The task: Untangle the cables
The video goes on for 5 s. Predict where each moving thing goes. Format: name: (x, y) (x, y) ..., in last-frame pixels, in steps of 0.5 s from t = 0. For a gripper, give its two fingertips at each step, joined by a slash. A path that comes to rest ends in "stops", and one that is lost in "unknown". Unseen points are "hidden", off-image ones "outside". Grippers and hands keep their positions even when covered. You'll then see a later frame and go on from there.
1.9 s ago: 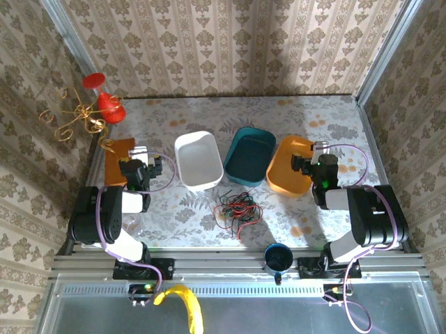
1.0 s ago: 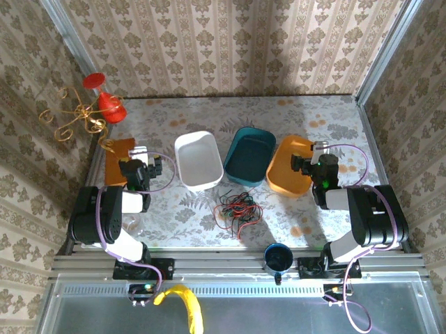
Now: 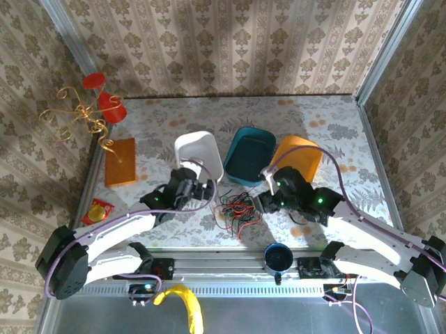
red cable: (245, 219) (246, 218) (251, 211) (260, 186) (266, 154) (301, 120) (303, 141) (302, 166) (295, 171) (291, 170) (289, 170)
robot's left gripper: (186, 171)/(211, 178) (217, 190)/(237, 203) (220, 190)/(240, 202) (223, 196)/(242, 208) stops
robot's right gripper: (256, 198)/(267, 192) (256, 216)/(261, 213) (266, 194)/(266, 194) (276, 169)/(276, 169) (292, 140)/(293, 140) (329, 112)/(330, 112) (327, 127)/(328, 127) (335, 160)/(336, 161) (323, 167)/(323, 167) (304, 169)/(305, 170) (296, 173)/(297, 173)

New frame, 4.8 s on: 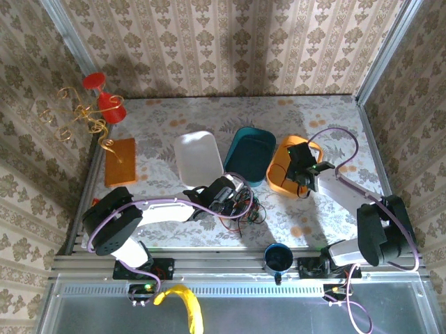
red cable: (235, 212) (235, 212) (235, 212) (235, 212) (235, 212) (235, 212) (234, 212) (233, 204) (235, 186) (234, 156) (254, 141)
robot's left gripper: (224, 194)/(244, 207) (224, 191)/(244, 203) (216, 179)/(238, 189) (213, 183)/(234, 194) (208, 188)/(229, 196) (206, 203)/(223, 211) (214, 205)/(224, 210) (224, 202)/(224, 202) (222, 169)/(222, 169) (215, 138)/(215, 139) (234, 124)/(234, 124)
robot's right gripper: (298, 173)/(299, 173) (291, 166)/(302, 170) (291, 160)/(303, 163) (278, 170)/(289, 172) (244, 201)/(253, 198) (247, 211)/(255, 208) (247, 210)/(255, 207) (254, 213)/(263, 211) (257, 212)/(268, 210) (261, 209)/(273, 208) (267, 192)/(283, 191)

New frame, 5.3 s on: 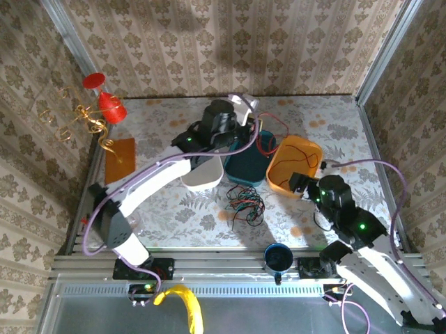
red cable: (270, 134) (302, 154) (296, 167) stops
red cable: (243, 204) (243, 204) (243, 204) (243, 204) (243, 204) (245, 204) (250, 206) (253, 208) stops
black cable: (250, 206) (250, 206) (250, 206) (250, 206) (250, 206) (252, 207) (256, 209) (259, 209) stops
black cable: (247, 209) (247, 209) (247, 209) (247, 209) (247, 209) (249, 210) (253, 212) (256, 214) stops
green cable: (245, 201) (245, 201) (245, 201) (245, 201) (245, 201) (246, 202) (250, 204) (253, 205) stops
green cable: (249, 205) (249, 205) (249, 205) (249, 205) (249, 205) (251, 206) (255, 208) (258, 210) stops
robot's left gripper: (260, 121)/(260, 121) (295, 138)/(295, 138) (280, 150)/(292, 155) (247, 151)/(269, 160) (225, 181)/(244, 191) (238, 187)/(248, 194) (246, 198)/(250, 201) (248, 203)/(253, 208) (249, 199)/(255, 206) (251, 205)/(255, 211) (254, 207)/(254, 207)
robot's right gripper: (294, 174)/(312, 179) (320, 178)/(339, 186) (315, 181)/(334, 188) (278, 191)/(293, 191) (255, 208)/(270, 204) (264, 211)/(278, 209) (265, 209)/(278, 208) stops

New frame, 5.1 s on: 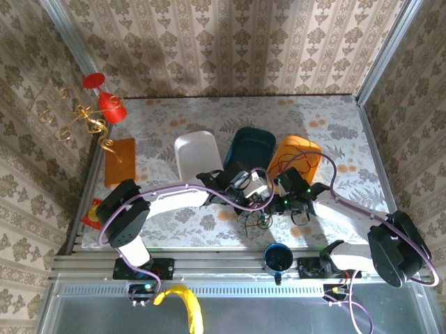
red cable: (254, 207) (251, 192) (237, 176) (233, 152) (215, 132) (209, 111) (215, 97) (296, 115) (295, 154) (293, 167) (292, 171)
black cable: (257, 214) (260, 209) (258, 211) (256, 210) (252, 210) (249, 208) stops
green cable: (254, 205) (256, 202) (253, 198) (252, 196) (247, 201) stops
robot's left gripper: (254, 205)/(254, 205) (247, 179)/(247, 179) (232, 145)/(232, 145) (218, 122)/(218, 122) (192, 88)/(192, 88) (190, 51)/(190, 51) (229, 63)/(229, 63) (293, 63)/(293, 63) (306, 130)/(307, 130) (299, 147)/(299, 147) (289, 161)/(291, 162)
robot's right gripper: (267, 208)/(279, 208) (270, 210)/(282, 211) (270, 211)/(282, 212) (270, 211)/(282, 211) (272, 211)/(283, 212) (272, 202)/(284, 203) (276, 196)/(288, 197) (308, 176)/(321, 181) (317, 181)/(331, 187) (314, 182)/(328, 188) (313, 183)/(327, 188)

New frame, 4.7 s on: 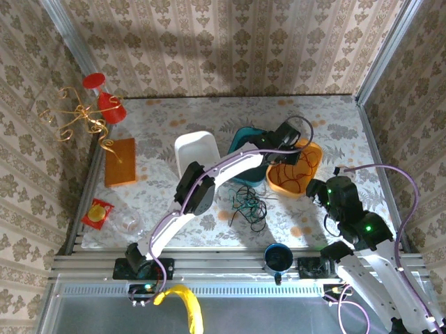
black cable: (255, 209) (255, 209) (255, 209) (255, 209) (255, 210) (257, 210) (266, 206) (281, 199) (297, 194) (303, 193) (310, 192)
black cable: (248, 208) (248, 208) (248, 208) (248, 208) (248, 208) (249, 209) (256, 209) (262, 209) stops
green cable: (247, 201) (247, 201) (247, 201) (247, 201) (246, 201) (246, 202) (249, 203) (251, 203) (250, 200) (246, 197) (241, 193)
green cable: (253, 208) (253, 208) (253, 208) (253, 208) (253, 209) (254, 209) (260, 209) (267, 207) (269, 206) (266, 205) (264, 205)
robot's left gripper: (295, 157)/(295, 157) (288, 161)/(299, 164) (268, 130)/(291, 138) (230, 179)/(251, 187) (234, 180)/(254, 190) (231, 192)/(248, 202) (234, 201)/(247, 210) (241, 206)/(241, 206) (240, 205)/(241, 206) (234, 204)/(235, 204) (220, 200)/(221, 200)
robot's right gripper: (313, 182)/(327, 188) (312, 182)/(327, 188) (296, 187)/(311, 190) (263, 214)/(276, 210) (263, 211)/(267, 209) (265, 212)/(266, 212) (272, 197)/(273, 196) (292, 181)/(293, 181) (344, 175)/(345, 175) (360, 167)/(362, 168) (371, 166)/(372, 166)

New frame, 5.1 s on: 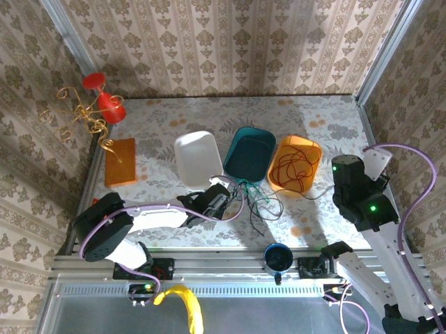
black cable: (311, 191) (360, 186) (326, 143) (261, 144) (249, 159) stops
black cable: (264, 211) (264, 211) (264, 211) (264, 211) (264, 211) (264, 211) (264, 211) (264, 210) (263, 209) (273, 188) (276, 157)
green cable: (263, 205) (265, 205) (265, 205) (265, 205) (265, 205) (265, 205) (265, 205) (265, 205) (264, 204) (274, 207) (300, 219)
robot's right gripper: (377, 167)/(378, 168) (380, 170)/(381, 171) (348, 136)/(349, 137) (281, 130)/(282, 130) (255, 148)/(255, 148) (263, 143)/(277, 144) (279, 202)/(292, 202) (277, 207)/(289, 206) (281, 205)/(282, 205) (298, 182)/(298, 182) (305, 149)/(305, 149)

